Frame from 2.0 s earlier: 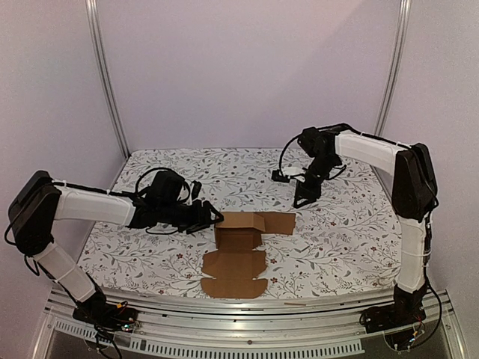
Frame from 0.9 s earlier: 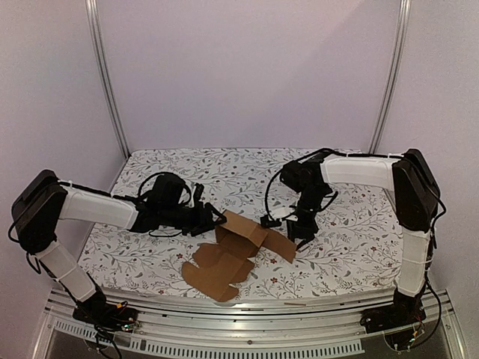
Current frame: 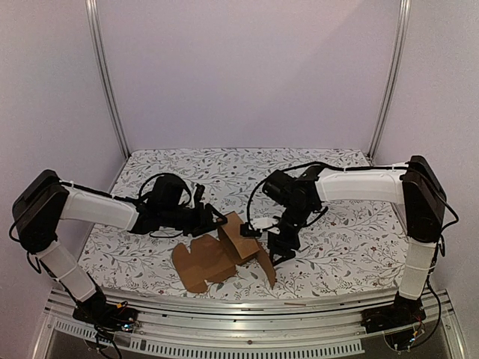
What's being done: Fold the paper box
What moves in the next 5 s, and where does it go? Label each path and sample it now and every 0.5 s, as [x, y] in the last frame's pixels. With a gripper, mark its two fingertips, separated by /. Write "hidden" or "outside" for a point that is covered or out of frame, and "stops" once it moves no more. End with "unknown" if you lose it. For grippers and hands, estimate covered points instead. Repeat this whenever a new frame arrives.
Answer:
brown cardboard box: [224, 254] [224, 254] [222, 251] [220, 248] [219, 253] [218, 259] [223, 259] [227, 260] [229, 263] stops
robot's left gripper: [217, 227]/[227, 221] [215, 227]/[226, 222] [213, 226]/[224, 220] [209, 222]/[220, 216] [191, 212]/[204, 207] [183, 218]/[197, 213] [202, 216]/[218, 215] [208, 226]/[219, 225] [211, 231]/[220, 229] stops
robot's right gripper: [271, 265]/[270, 248] [270, 241]/[276, 228] [265, 263]/[274, 248] [267, 254]/[269, 250] [266, 232]/[271, 224] [259, 241]/[266, 231] [264, 232]/[264, 232] [262, 226]/[262, 224] [262, 233]/[264, 226] [259, 249]/[263, 241] [278, 238]/[280, 231]

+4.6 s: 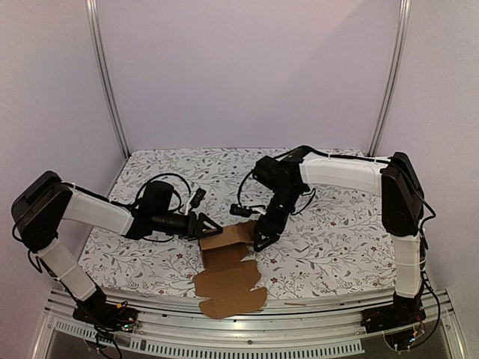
robot's right gripper: [257, 250]/[260, 243] [291, 225]/[292, 217] [281, 220]/[280, 207] [265, 243]/[261, 231] [271, 235]/[267, 222] [272, 200]/[270, 187] [263, 239]/[257, 227] [258, 240]/[254, 229] [256, 242]/[253, 232] [254, 249]/[254, 238] [248, 253]/[251, 243]

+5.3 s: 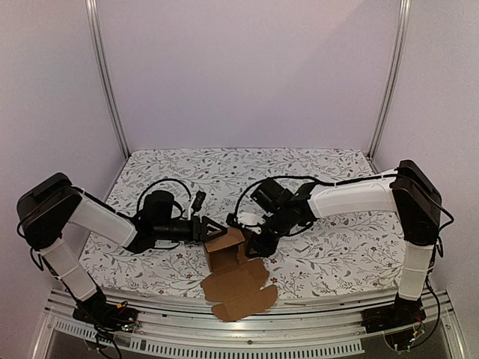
brown cardboard box: [236, 271] [242, 267] [246, 266] [260, 257] [273, 249] [280, 252] [288, 254] [292, 255] [291, 253] stops
robot's left gripper: [220, 234]/[227, 231] [223, 232]/[229, 229] [226, 232]/[229, 226] [223, 229]/[228, 223] [195, 203]/[205, 198] [183, 216]/[196, 212] [185, 218]/[198, 215] [189, 219]/[202, 215] stops
robot's right gripper: [248, 254]/[253, 244] [245, 245]/[248, 240] [245, 244]/[247, 237] [241, 232]/[242, 231] [260, 226]/[260, 224] [288, 254]/[287, 250] [285, 258]/[284, 255] [283, 252]/[283, 248] [279, 251]/[280, 243] stops

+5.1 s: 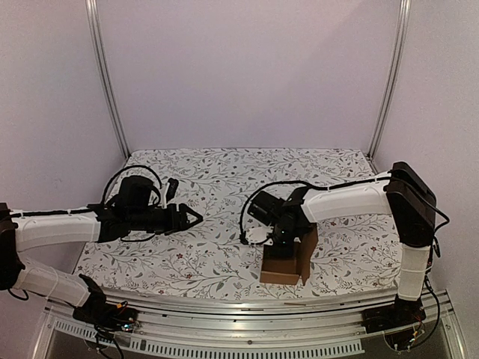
brown cardboard box: [290, 251] [293, 251] [292, 251] [292, 251] [292, 251] [292, 251] [291, 251] [288, 251] [278, 237] [270, 223] [269, 222]
robot's left gripper: [190, 223]/[202, 219] [189, 222]/[202, 218] [171, 177]/[194, 178] [193, 179]/[218, 183] [210, 191]/[238, 198] [225, 185]/[247, 193] [216, 190]/[238, 195] [199, 199]/[221, 205] [199, 223]/[216, 232] [206, 210]/[226, 222] [232, 188]/[248, 198]
robot's right gripper: [277, 249]/[277, 245] [278, 248]/[278, 241] [274, 187]/[286, 152] [311, 186]/[327, 155] [337, 181]/[355, 152] [322, 177]/[337, 155] [305, 211]/[316, 202] [295, 225]/[301, 217] [270, 203]/[270, 202] [253, 188]/[256, 179] [319, 169]/[326, 161]

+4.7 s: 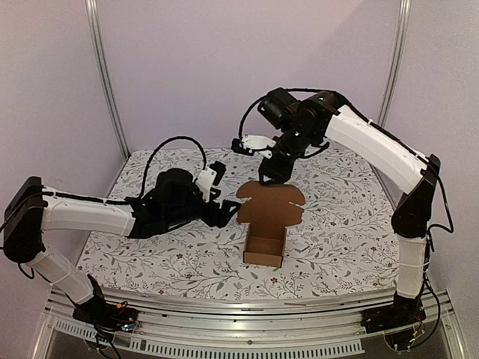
brown cardboard box: [269, 222] [269, 222] [271, 223] [273, 224] [272, 223] [271, 221] [273, 216] [275, 211] [273, 208] [270, 204] [267, 201]
robot's left gripper: [220, 193]/[239, 206] [234, 198]/[247, 207] [245, 209]/[249, 211] [257, 209]/[257, 209] [259, 206]/[259, 206] [260, 203]/[260, 203] [251, 201]/[252, 202] [251, 201]/[251, 201] [251, 201]/[251, 201] [251, 194]/[251, 194] [249, 190]/[250, 190]
robot's right gripper: [264, 182]/[268, 171] [323, 187]/[328, 181] [307, 202]/[310, 199] [298, 219]/[300, 217] [308, 223]/[308, 215] [298, 227]/[298, 215] [303, 226]/[306, 216] [311, 199]/[317, 188] [297, 194]/[301, 186] [295, 190]/[295, 189] [289, 189]/[292, 189]

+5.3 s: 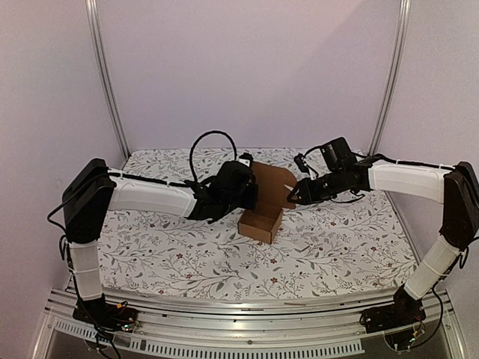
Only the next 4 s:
brown cardboard box: [266, 202] [273, 200] [275, 201] [270, 207] [267, 210] [273, 206] [274, 200] [267, 196] [257, 231]
robot's left gripper: [250, 189]/[250, 189] [250, 187]/[250, 187] [258, 186]/[258, 186] [262, 191]/[262, 191] [264, 193]/[264, 193] [256, 191]/[257, 191] [254, 192]/[257, 193] [214, 171]/[240, 184] [222, 141]/[234, 166]
robot's right gripper: [289, 198]/[296, 198] [327, 192]/[331, 185] [304, 199]/[306, 192] [298, 220]/[298, 207] [291, 223]/[292, 209] [294, 214]/[300, 203] [300, 191]/[300, 191] [290, 182]/[290, 182] [285, 215]/[285, 214]

